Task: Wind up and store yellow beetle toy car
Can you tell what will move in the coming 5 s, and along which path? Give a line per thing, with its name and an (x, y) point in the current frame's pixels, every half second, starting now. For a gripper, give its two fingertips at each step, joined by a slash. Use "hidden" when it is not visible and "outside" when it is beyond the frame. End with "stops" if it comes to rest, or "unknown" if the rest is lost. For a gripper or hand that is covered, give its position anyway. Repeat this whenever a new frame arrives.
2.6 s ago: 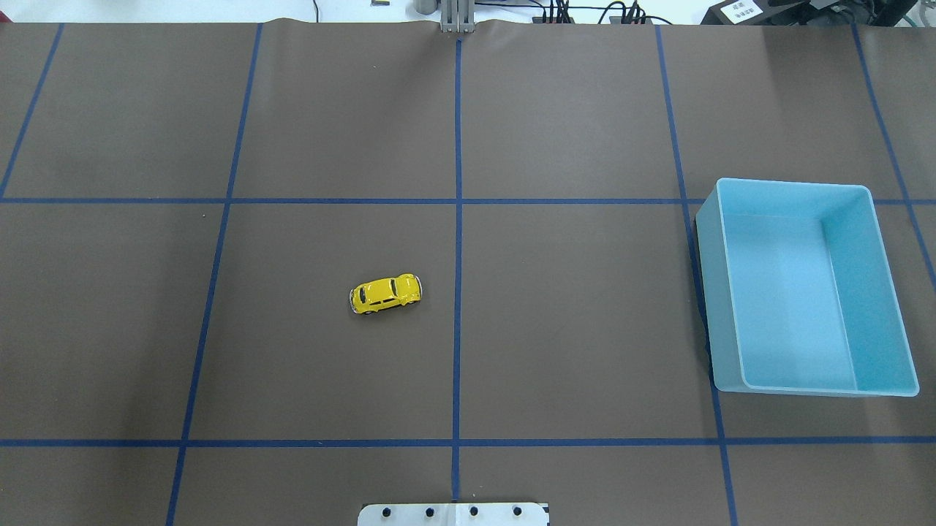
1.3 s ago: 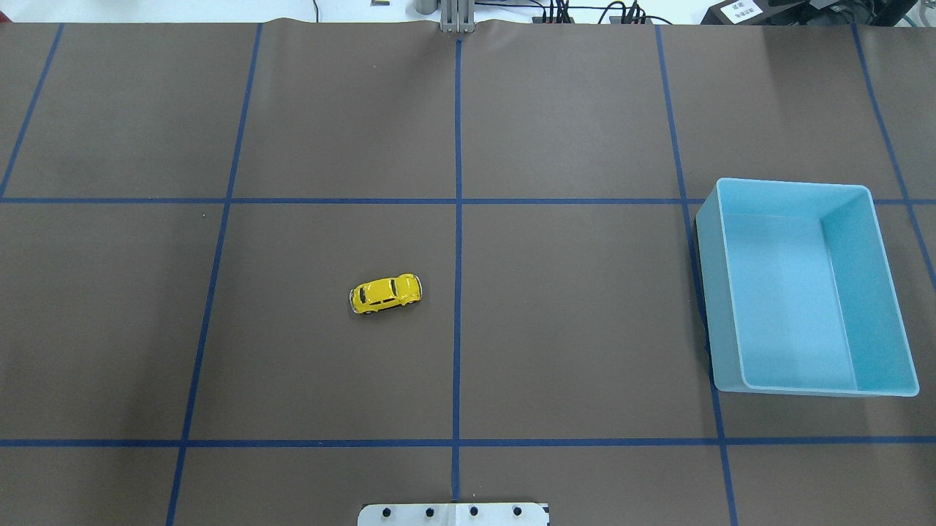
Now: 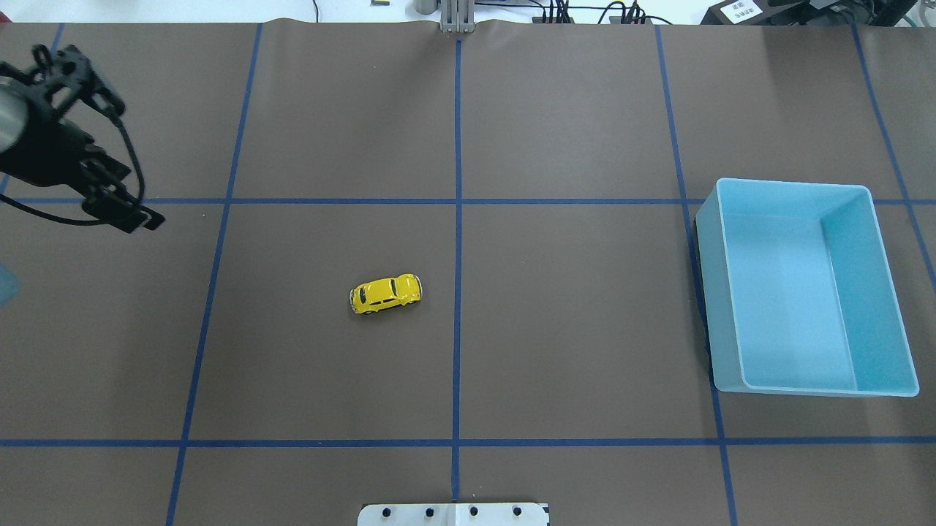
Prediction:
robot's left gripper: (129, 178)/(159, 223) (248, 220)/(268, 274) (312, 245)/(320, 305) (335, 258)/(340, 317) (367, 245)/(371, 301) (382, 247)/(390, 301) (397, 252)/(403, 303) (401, 257)/(404, 307) (398, 258)/(402, 306) (396, 262)/(402, 309) (397, 268)/(402, 314)

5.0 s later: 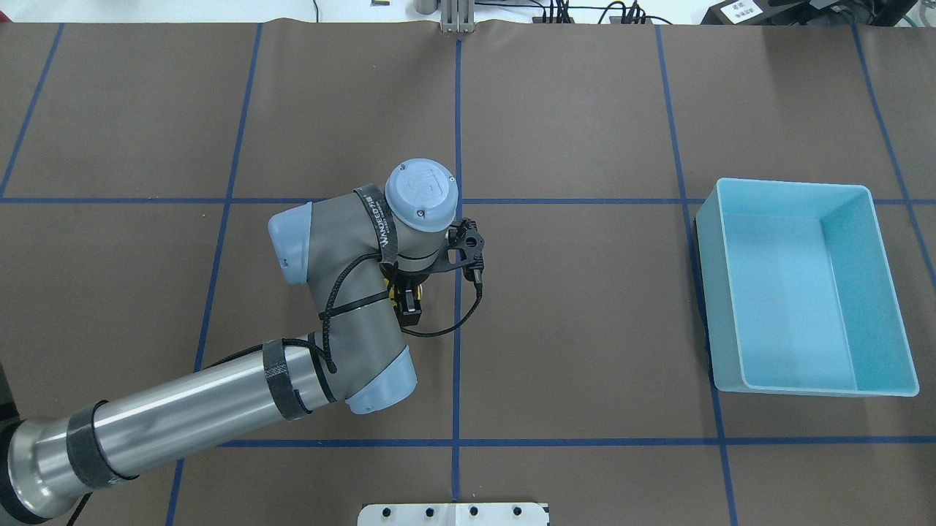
yellow beetle toy car: (386, 294) (388, 291) (386, 289) (346, 289) (307, 289) (268, 299) (241, 317) (235, 318) stops
robot's left gripper: (396, 268)/(402, 314) (398, 274)/(402, 312) (402, 274)/(405, 302) (387, 249)/(390, 278) (331, 256)/(330, 287) (288, 280)/(285, 311) (259, 302)/(253, 332) (252, 304)/(246, 333) stops

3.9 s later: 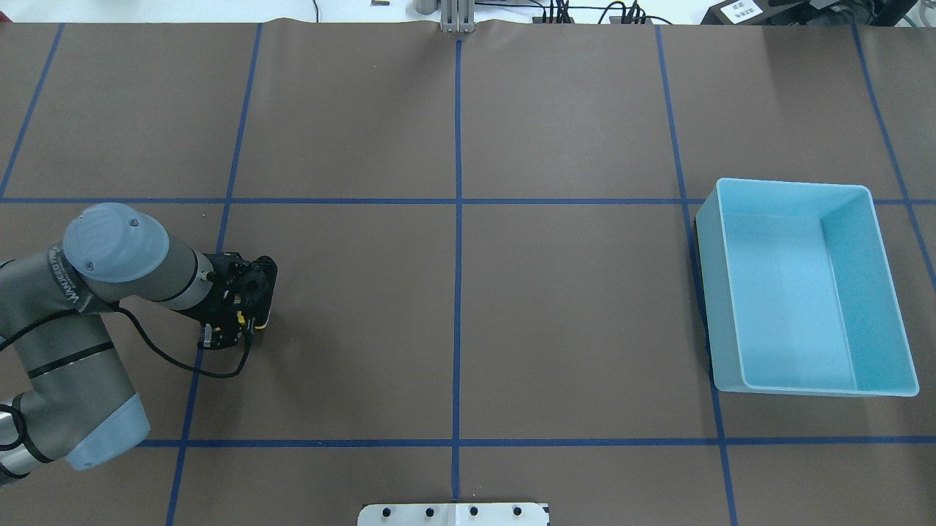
yellow beetle toy car: (234, 317) (232, 317) (230, 317) (228, 317) (219, 319) (211, 320) (203, 322) (196, 323) (189, 325) (183, 326) (177, 327)
robot's left gripper: (253, 301)/(247, 329) (253, 301)/(247, 329) (250, 302)/(244, 330) (247, 301)/(240, 329) (240, 303)/(233, 332) (231, 306)/(225, 334) (224, 307)/(217, 336) (219, 309)/(212, 337) (211, 310)/(204, 339) (205, 311)/(198, 340) (200, 312)/(193, 341)

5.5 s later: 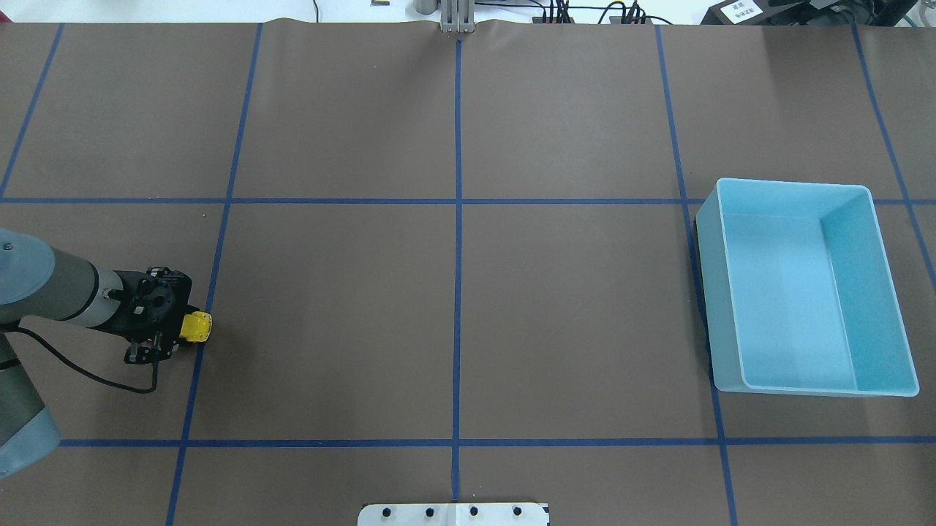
yellow beetle toy car: (174, 327) (192, 330) (296, 334) (464, 344) (562, 349) (595, 351) stops
robot's left gripper: (195, 313)/(188, 342) (192, 307)/(183, 344) (165, 270)/(154, 324) (115, 240)/(111, 293) (22, 207)/(37, 254) outside outside outside stops
robot's right gripper: outside outside outside outside outside outside outside (915, 189)/outside (782, 259)/(803, 209) (722, 311)/(736, 253) (672, 338)/(683, 280)

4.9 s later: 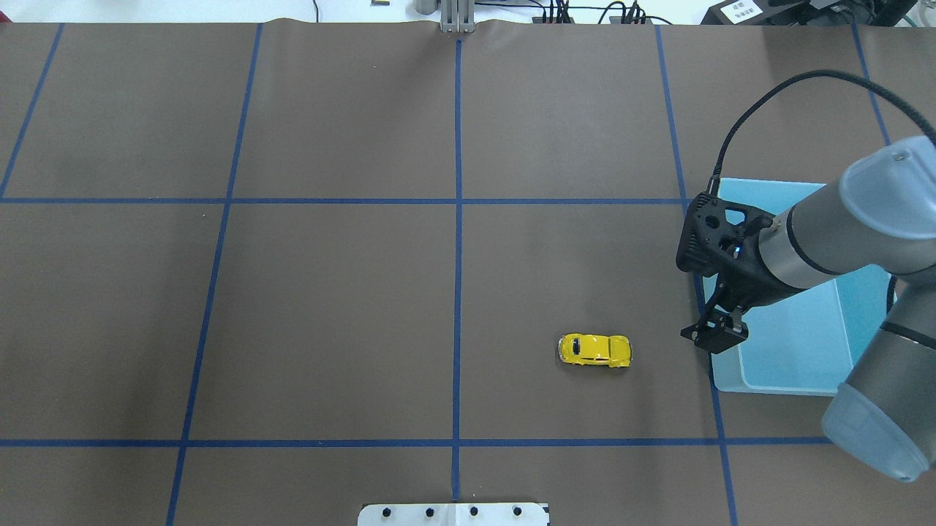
yellow beetle toy car: (595, 351) (595, 351) (595, 351) (595, 351) (595, 351) (595, 351) (593, 350) (608, 316) (708, 242) (768, 256) (823, 279)
robot's right gripper: (687, 333)/(698, 275) (630, 353)/(637, 295) (605, 379)/(609, 322) (596, 382)/(599, 326) (599, 374)/(603, 319) (593, 371)/(597, 316) (587, 370)/(590, 331) (603, 332)/(605, 305) (702, 256)/(702, 227) (815, 279)/(808, 250) (823, 294)/(814, 268)

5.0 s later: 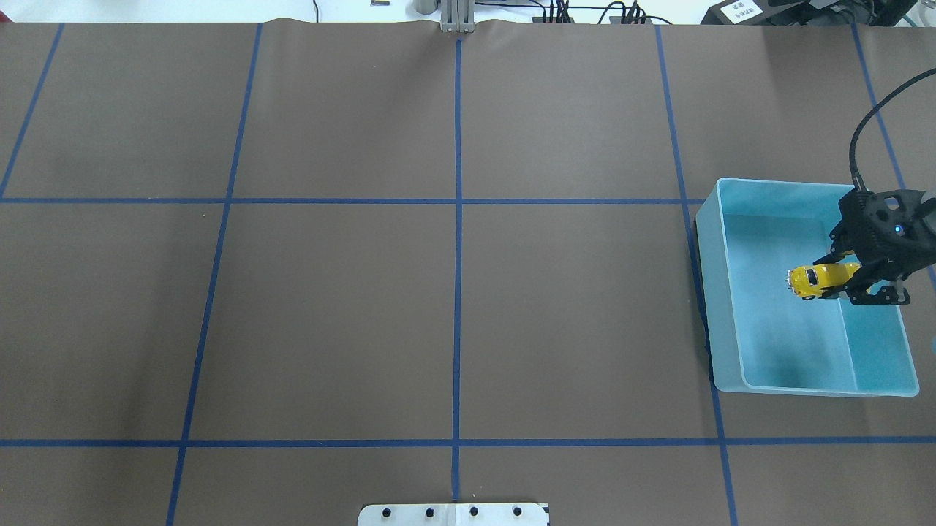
yellow beetle toy car: (823, 279) (796, 287) (777, 293) stops
robot's right gripper: (824, 294)/(815, 268) (788, 299)/(780, 274) (780, 307)/(772, 282) (795, 316)/(779, 263) (869, 268)/(873, 212) outside outside outside outside stops

